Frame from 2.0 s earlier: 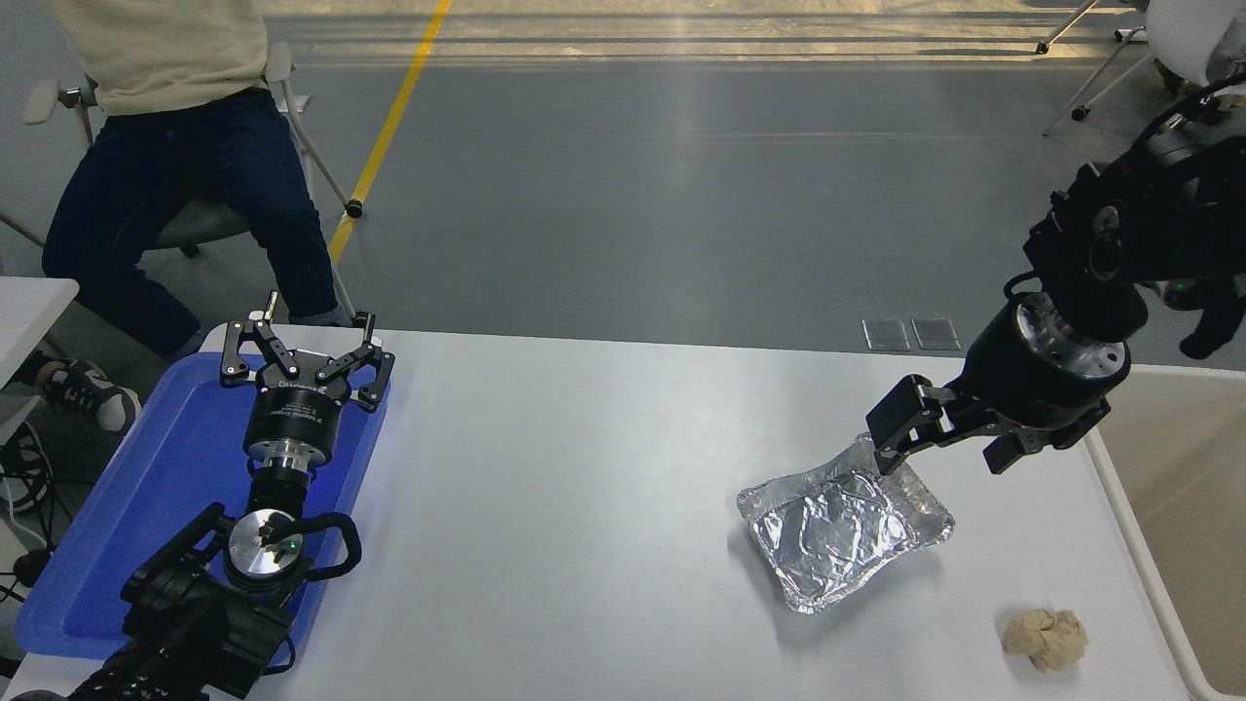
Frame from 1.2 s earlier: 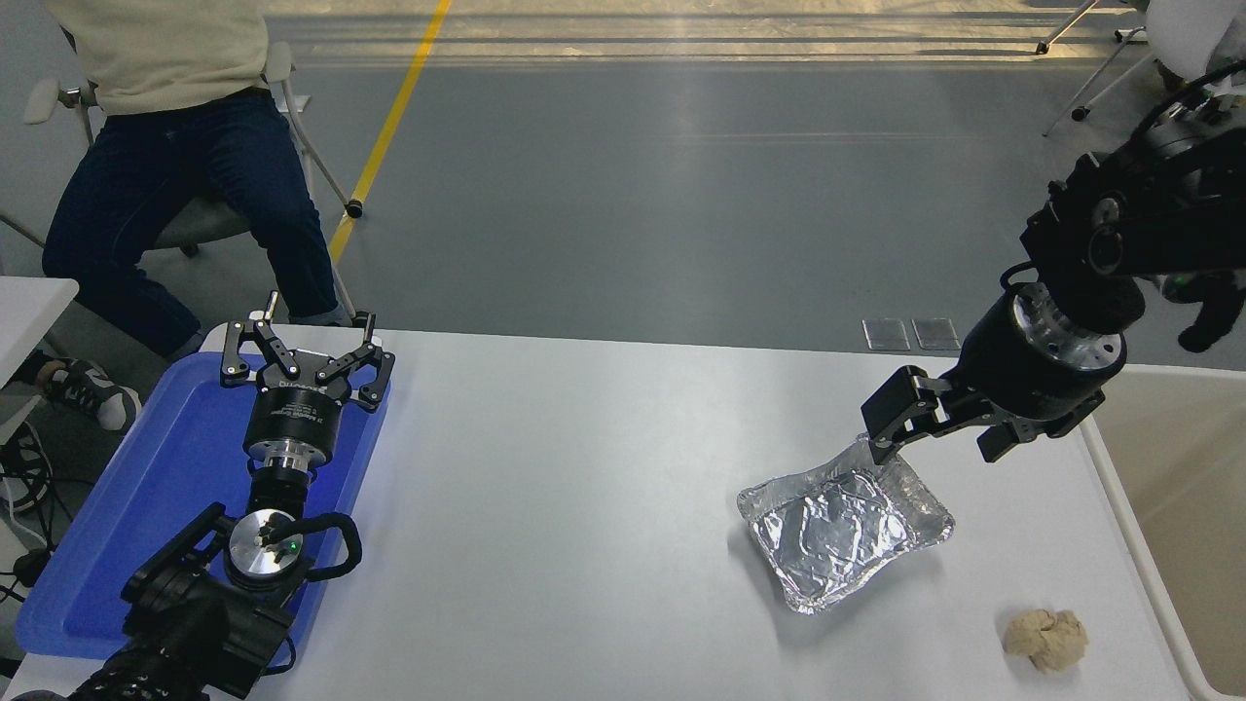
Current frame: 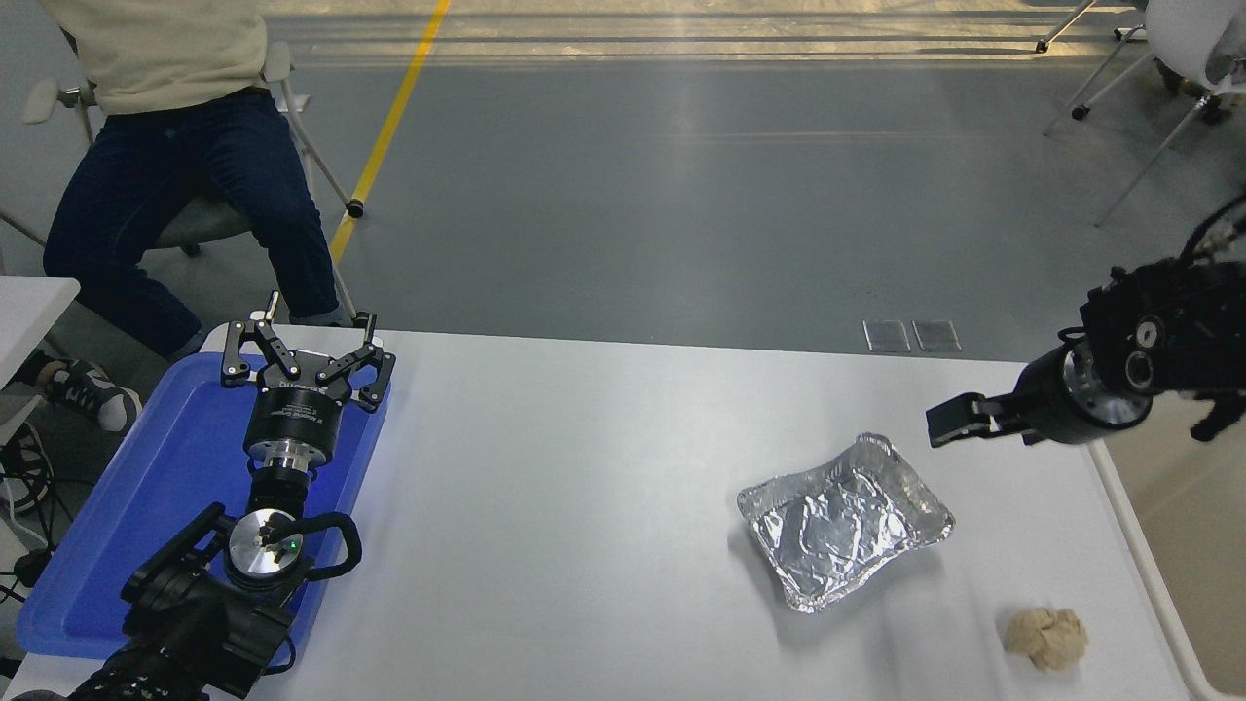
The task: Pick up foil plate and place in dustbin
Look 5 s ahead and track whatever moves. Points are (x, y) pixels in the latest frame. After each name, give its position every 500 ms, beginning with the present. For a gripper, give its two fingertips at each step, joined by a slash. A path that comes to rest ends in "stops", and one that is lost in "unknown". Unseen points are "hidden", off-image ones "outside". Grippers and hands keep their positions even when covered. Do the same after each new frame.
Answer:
crumpled aluminium foil plate: (845, 522) (845, 522) (845, 522) (845, 522) (837, 510) (852, 483) (899, 439) (956, 376) (996, 364) (1014, 363) (1129, 338)
robot's right gripper: (943, 435)/(1031, 436) (907, 455)/(983, 448) (893, 472)/(962, 460) (895, 481)/(927, 474) (906, 483)/(906, 483) (919, 465)/(919, 465) (994, 389)/(994, 389) (1050, 333)/(1050, 333) (1099, 316)/(1099, 316) (1115, 347)/(1115, 347) outside

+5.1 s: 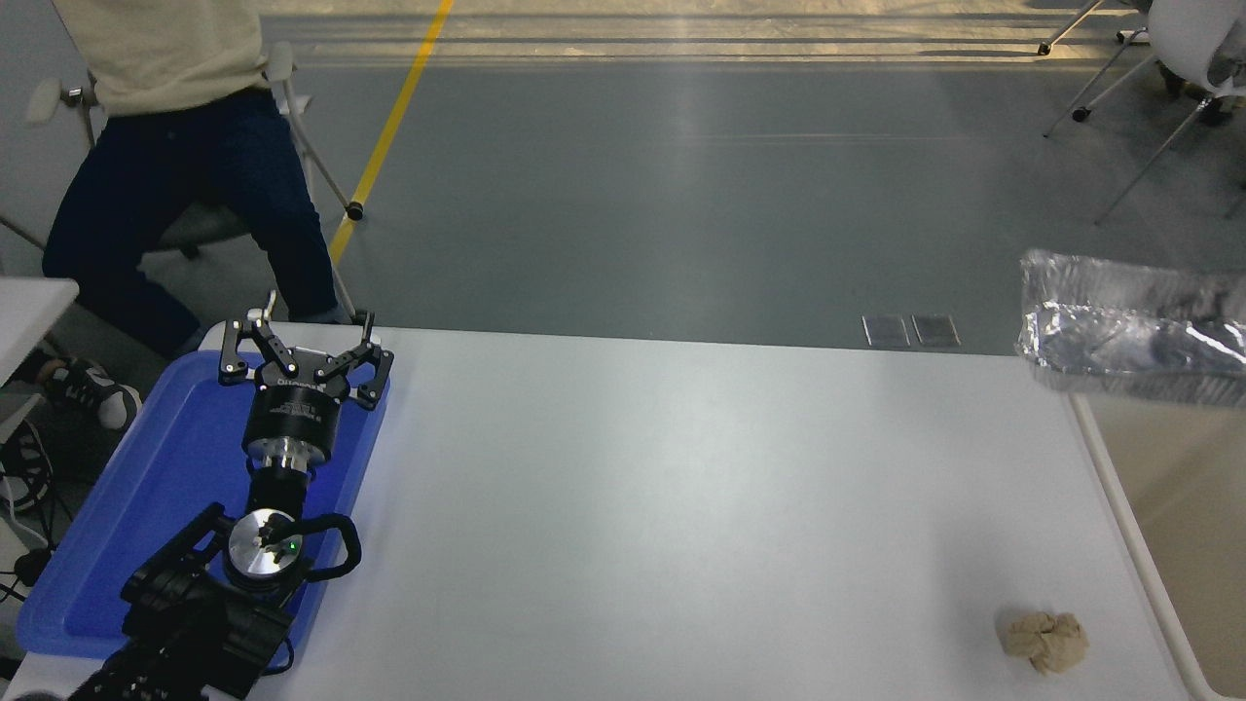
crumpled aluminium foil plate: (1162, 331) (1222, 379) (1230, 481) (1225, 519) hidden hidden hidden hidden hidden hidden hidden
robot's right gripper: outside outside outside outside outside outside (1172, 406)/outside (1088, 392)/(1176, 406) (1045, 419)/(1136, 417) (950, 417)/(1042, 411) (894, 419)/(990, 411)

